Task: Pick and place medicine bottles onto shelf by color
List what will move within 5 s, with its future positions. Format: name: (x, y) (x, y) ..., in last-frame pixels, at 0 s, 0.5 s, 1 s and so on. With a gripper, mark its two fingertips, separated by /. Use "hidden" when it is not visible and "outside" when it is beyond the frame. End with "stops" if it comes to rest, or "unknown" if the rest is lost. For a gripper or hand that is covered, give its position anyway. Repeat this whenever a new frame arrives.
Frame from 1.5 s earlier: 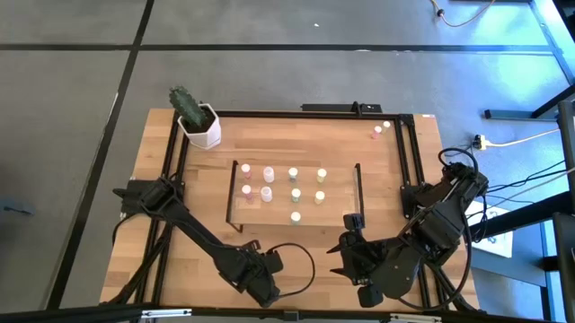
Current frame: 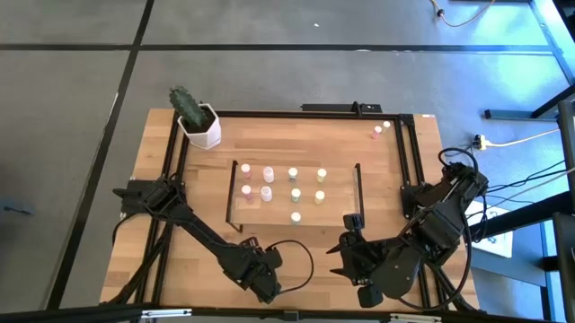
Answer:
robot's left gripper: (265, 262)/(269, 275) (264, 267)/(267, 274) (262, 275)/(265, 283) (267, 245)/(271, 254) (274, 226)/(278, 234) (270, 217)/(274, 225) (263, 212)/(268, 219) stops

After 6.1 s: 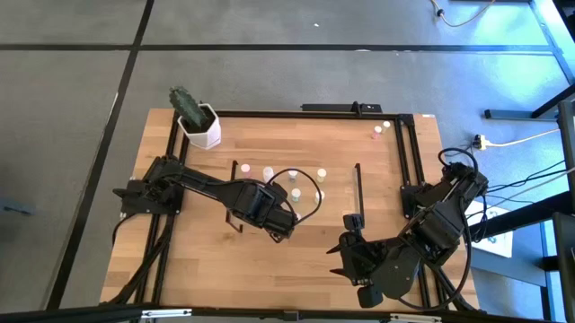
robot's left gripper: (265, 207)/(274, 217) (264, 203)/(275, 216) (266, 201)/(275, 216) (256, 224)/(264, 241) (246, 236)/(255, 255) (248, 232)/(256, 251) (255, 220)/(262, 239) (263, 198)/(272, 216) (266, 188)/(275, 206) stops
robot's right gripper: (331, 270)/(328, 254) (331, 270)/(328, 254) (331, 270)/(328, 254) (330, 270)/(327, 254) (327, 265)/(325, 249) (344, 190)/(351, 179) (363, 144)/(372, 142) (380, 135)/(390, 134) (375, 135)/(387, 132) (370, 130)/(382, 132) (372, 125)/(384, 128)

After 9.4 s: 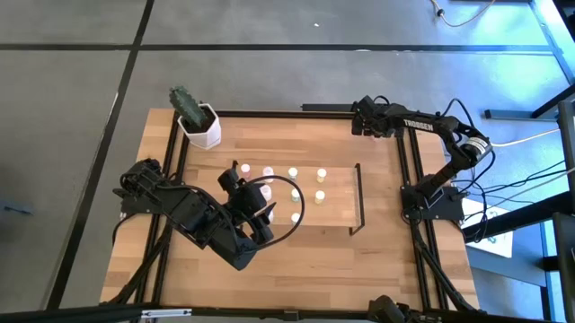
pink bottle with white cap: (376, 132) (376, 132) (375, 130) (375, 129) hidden hidden (349, 195) (349, 229) (347, 272) hidden hidden
robot's left gripper: (265, 185)/(275, 202) (265, 186)/(275, 202) (265, 187)/(275, 204) (265, 187)/(275, 204) (265, 187)/(275, 204) (264, 192)/(274, 208) (264, 192)/(274, 209) (260, 205)/(269, 222) (256, 215)/(264, 234) stops
robot's right gripper: (372, 131)/(380, 131) (373, 131)/(380, 131) (372, 132)/(378, 131) (370, 130)/(376, 128) (368, 121)/(373, 117) (356, 123)/(361, 116) (347, 170)/(348, 161) (349, 240)/(346, 230) (346, 276)/(342, 267) (337, 282)/(333, 273) (323, 282)/(321, 273)

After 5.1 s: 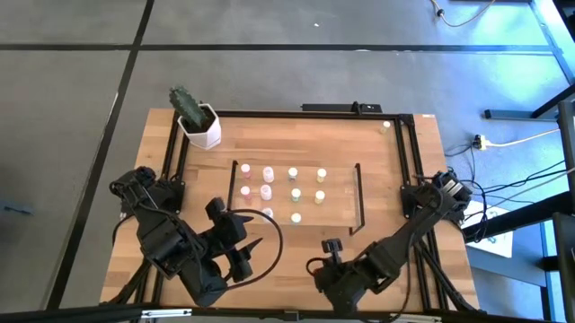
robot's left gripper: (254, 220)/(262, 238) (253, 221)/(261, 240) (243, 242)/(248, 262) (234, 254)/(237, 275) stops
robot's right gripper: (321, 283)/(319, 274) (310, 286)/(309, 277) (305, 279)/(305, 271) (298, 273)/(299, 265) (295, 273)/(296, 265) (300, 269)/(301, 261) (301, 271)/(301, 262) (301, 271)/(301, 262) (301, 271)/(301, 262) (301, 273)/(301, 260) (303, 270)/(304, 258)

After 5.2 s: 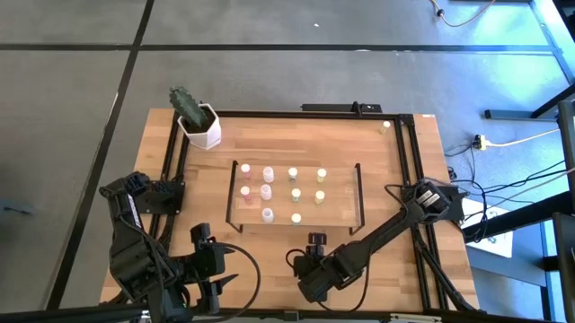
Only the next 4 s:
robot's left gripper: (235, 253)/(238, 274) (235, 253)/(238, 274) (240, 266)/(243, 287) (257, 282)/(261, 303) (276, 282)/(281, 302) (296, 277)/(300, 295) (301, 273)/(304, 291) stops
robot's right gripper: (303, 270)/(304, 257) (303, 270)/(303, 256) (304, 274)/(303, 259) (317, 271)/(314, 255) (339, 284)/(333, 266) stops

